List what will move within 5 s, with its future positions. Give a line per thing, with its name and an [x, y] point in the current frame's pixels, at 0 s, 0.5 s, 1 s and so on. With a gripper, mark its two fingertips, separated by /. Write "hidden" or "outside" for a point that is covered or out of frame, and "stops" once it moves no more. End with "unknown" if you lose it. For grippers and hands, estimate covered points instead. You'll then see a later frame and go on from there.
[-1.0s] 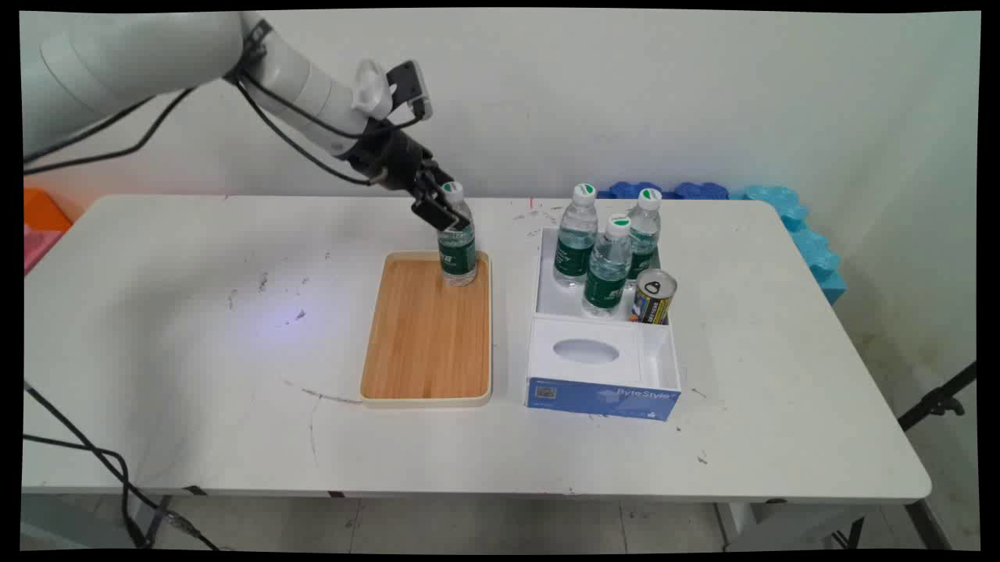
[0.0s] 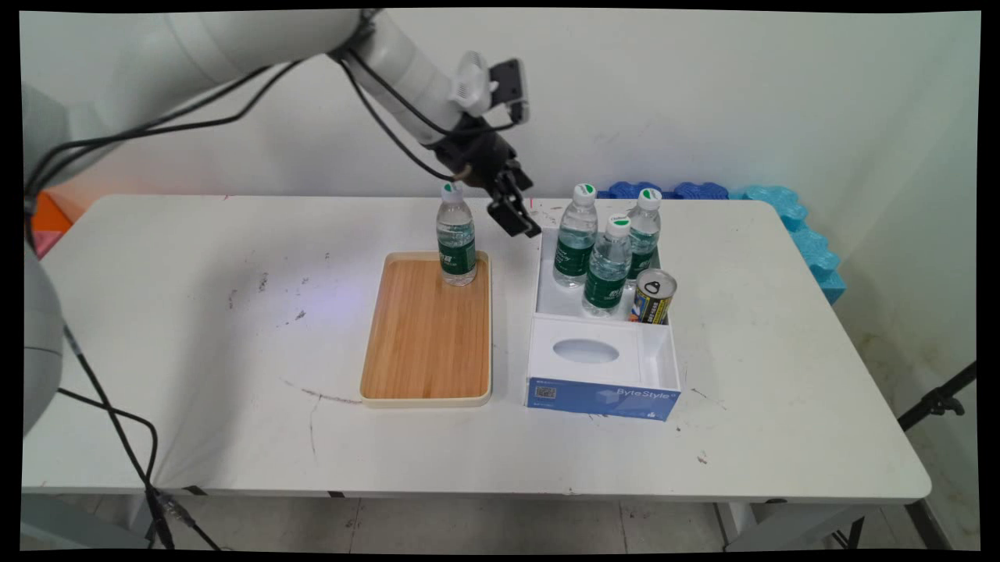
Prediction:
clear water bottle with green label: [575, 237] [575, 237] [576, 238] [579, 236] [573, 220] [567, 204] [516, 204] [455, 208] [416, 218] [400, 229] [403, 243]
black robot gripper: [536, 233]/[530, 184] [559, 247]/[558, 201] [571, 256]/[573, 211] [583, 251]/[584, 214] [577, 235]/[577, 201] [570, 219]/[570, 188] [520, 218]/[520, 188] [461, 221]/[460, 191] [418, 232]/[419, 201] [399, 243]/[402, 212] [401, 256]/[404, 224]

